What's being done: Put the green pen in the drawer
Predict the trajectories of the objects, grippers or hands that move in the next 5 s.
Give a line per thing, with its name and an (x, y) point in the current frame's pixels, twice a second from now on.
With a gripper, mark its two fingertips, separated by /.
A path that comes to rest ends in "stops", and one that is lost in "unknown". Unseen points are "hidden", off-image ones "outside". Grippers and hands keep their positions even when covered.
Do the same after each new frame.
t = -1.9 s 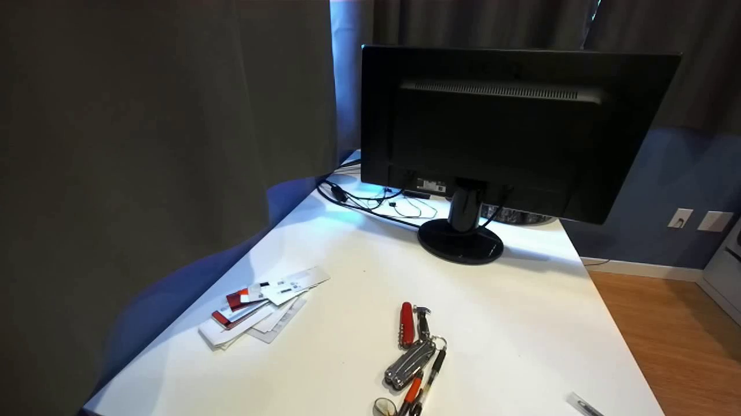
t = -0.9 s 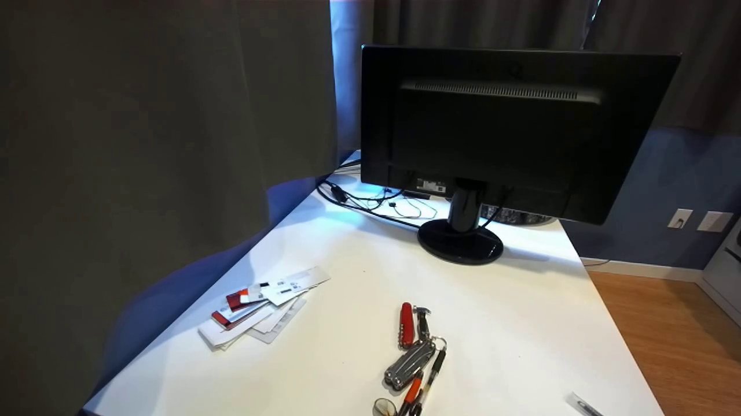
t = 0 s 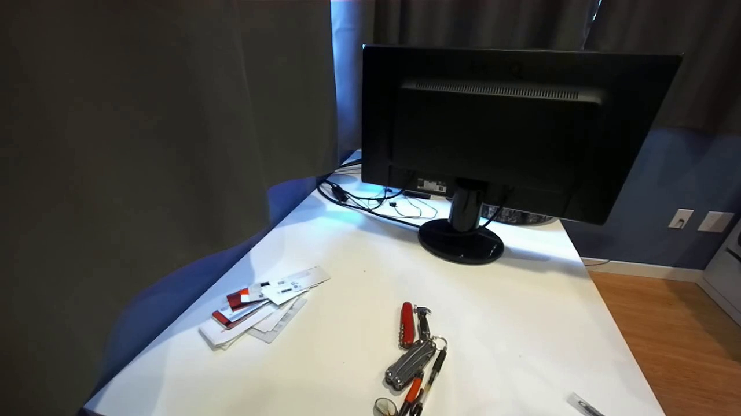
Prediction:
gripper: outside outside (690, 370)/outside (620, 372)/outside (603, 376)/outside (583, 371)/outside (578, 387)/(579, 412) (582, 406)/(584, 413) (616, 411)/outside (642, 402)/(652, 412) (643, 405)/(652, 415)

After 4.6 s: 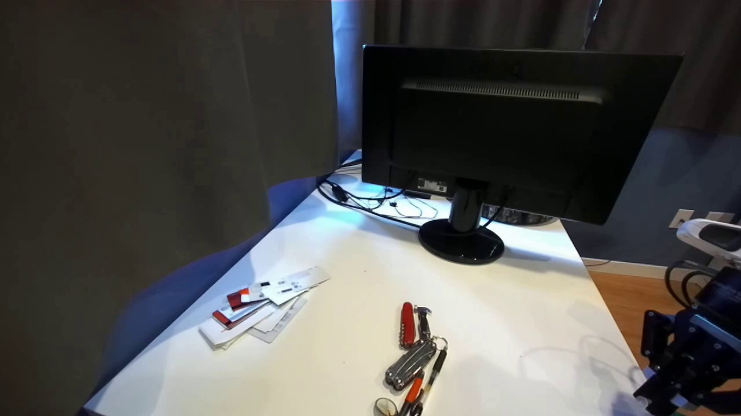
gripper: (643, 404)/(653, 413) (644, 405)/(653, 415) (691, 411)/outside (725, 414)/outside outside outside outside outside (665, 415)/outside outside outside

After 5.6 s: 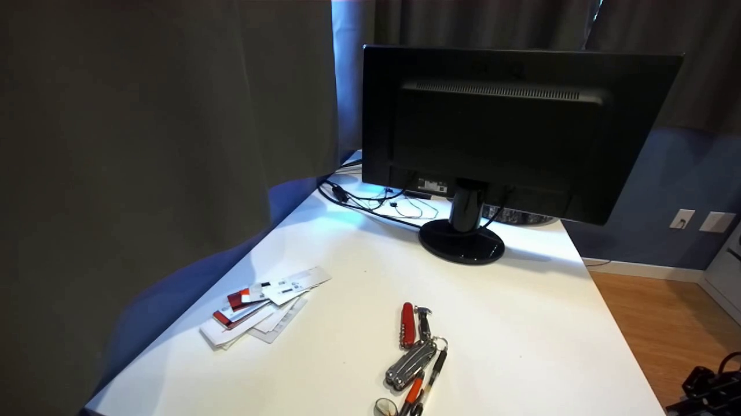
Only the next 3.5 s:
gripper: outside (666, 410)/outside (672, 387)/outside (701, 376)/outside (709, 370)/outside (726, 370)/outside outside outside

